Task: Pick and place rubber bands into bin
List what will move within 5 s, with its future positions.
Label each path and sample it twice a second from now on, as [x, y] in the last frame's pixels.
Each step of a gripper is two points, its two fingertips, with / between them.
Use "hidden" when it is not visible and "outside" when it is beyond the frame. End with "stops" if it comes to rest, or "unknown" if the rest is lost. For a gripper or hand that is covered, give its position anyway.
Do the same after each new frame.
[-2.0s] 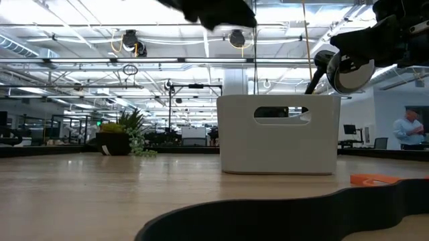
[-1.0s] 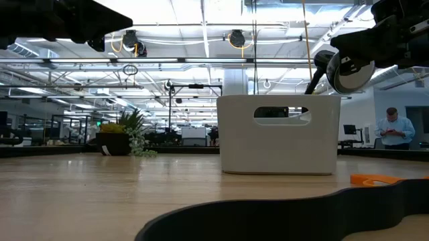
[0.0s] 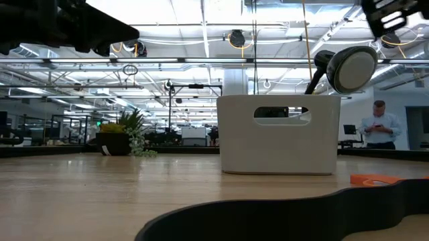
robot's left gripper: [138, 32]/[136, 30] [137, 27]/[136, 25] [137, 28]/[136, 26] [137, 28]/[136, 26] [137, 29]/[136, 27] [137, 31]/[136, 29] [137, 33]/[136, 31] [137, 35]/[136, 34] [137, 36]/[136, 35] [137, 37]/[136, 36] [137, 41]/[135, 39]
robot's right gripper: outside outside outside outside outside outside [263, 69]/[263, 69] [265, 91]/[262, 91] outside/[279, 4] outside [345, 21]/[345, 21]

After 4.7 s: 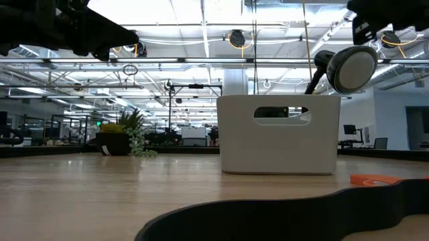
robot's left gripper: [137, 37]/[136, 35] [129, 56]/[129, 55] [33, 5]/outside outside outside outside outside [263, 67]/[263, 67] [266, 92]/[267, 90] [243, 20]/[241, 14] [163, 18]/[163, 18]
robot's right gripper: outside [345, 31]/[345, 31] [345, 31]/[345, 31] [348, 30]/[348, 30] [348, 32]/[348, 32] [348, 31]/[348, 31] [348, 31]/[348, 31] [347, 35]/[347, 35] [347, 35]/[347, 35] [348, 40]/[348, 40] [346, 46]/[346, 46]

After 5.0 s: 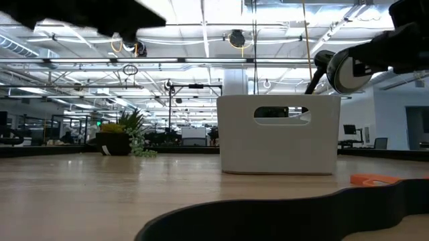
black rubber band: [302, 218] [302, 218] [302, 218] [302, 218] [302, 218] [345, 165] [389, 112] [401, 67] [365, 33] [335, 39] [306, 46]
robot's left gripper: [163, 18]/[163, 18] [144, 34]/[144, 34] [144, 36]/[144, 35] [144, 34]/[143, 33] [144, 36]/[143, 35] [144, 37]/[143, 36] [144, 37]/[143, 36] [144, 38]/[143, 37] [143, 40]/[143, 39] [144, 43]/[143, 42] [146, 45]/[145, 44]
robot's right gripper: [346, 46]/[346, 46] [357, 17]/[356, 17] outside/[401, 44] outside/[425, 42] outside outside outside outside outside [343, 12]/[343, 12] outside

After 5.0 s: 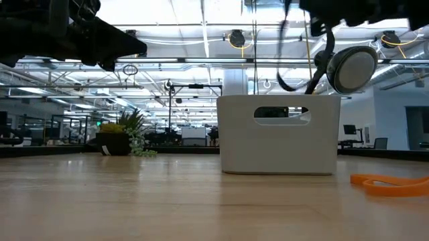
black rubber band: [306, 46] [284, 92] hidden hidden hidden hidden hidden hidden hidden hidden hidden
orange rubber band: [392, 185] [392, 185] [392, 185] [392, 185] [392, 185] [392, 185] [392, 185] [392, 185] [392, 185] [395, 186] [409, 188]
robot's left gripper: [146, 45]/[145, 44] [145, 48]/[145, 47] [145, 48]/[145, 47] [145, 50]/[145, 49] [145, 52]/[144, 52] [164, 67]/[164, 67] [287, 3]/outside [387, 60]/[423, 48] [408, 131]/outside [390, 158]/[412, 171] outside
robot's right gripper: outside [273, 47]/[270, 50] [278, 48]/[268, 62] [364, 28]/[337, 48] [412, 25]/[378, 41] [358, 19]/[357, 20] [345, 24]/[344, 24] [343, 23]/[342, 23] [343, 21]/[343, 21] [343, 16]/[343, 16] [343, 17]/[342, 17]

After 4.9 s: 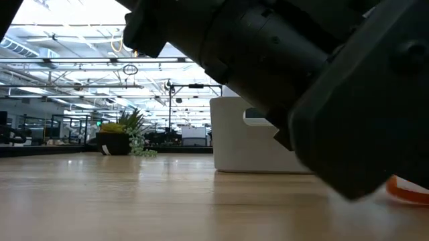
orange rubber band: [409, 188] hidden hidden [276, 102] hidden hidden hidden hidden hidden hidden hidden
robot's left gripper: [428, 212]/outside outside [299, 45]/[299, 45] [267, 87]/[266, 87] [245, 43]/[242, 44] [165, 10]/[165, 10] [133, 41]/[133, 41] [134, 46]/[132, 44] [133, 51]/[132, 49] stops
robot's right gripper: [343, 17]/[342, 17] [343, 18]/[342, 18] [343, 19]/[343, 19] [343, 26]/[343, 26] [343, 31]/[343, 31] [342, 41]/[341, 42] [340, 34]/[339, 34] [373, 22]/[372, 23] outside outside outside

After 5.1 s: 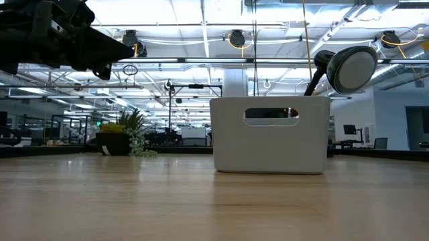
green rubber band: hidden hidden hidden hidden hidden hidden [321, 50] [265, 92] hidden hidden hidden
robot's left gripper: [133, 50]/[132, 49] [133, 50]/[132, 49] [133, 50]/[131, 49] [133, 50]/[132, 49] [133, 51]/[131, 49] [133, 51]/[132, 49] [133, 51]/[132, 49] [133, 54]/[131, 53] [134, 55]/[133, 53] [133, 62]/[132, 60] [133, 61]/[132, 59]
robot's right gripper: outside outside outside outside outside outside [298, 27]/[298, 27] [258, 89]/[258, 89] [259, 100]/[257, 105] [377, 53]/[353, 69] outside

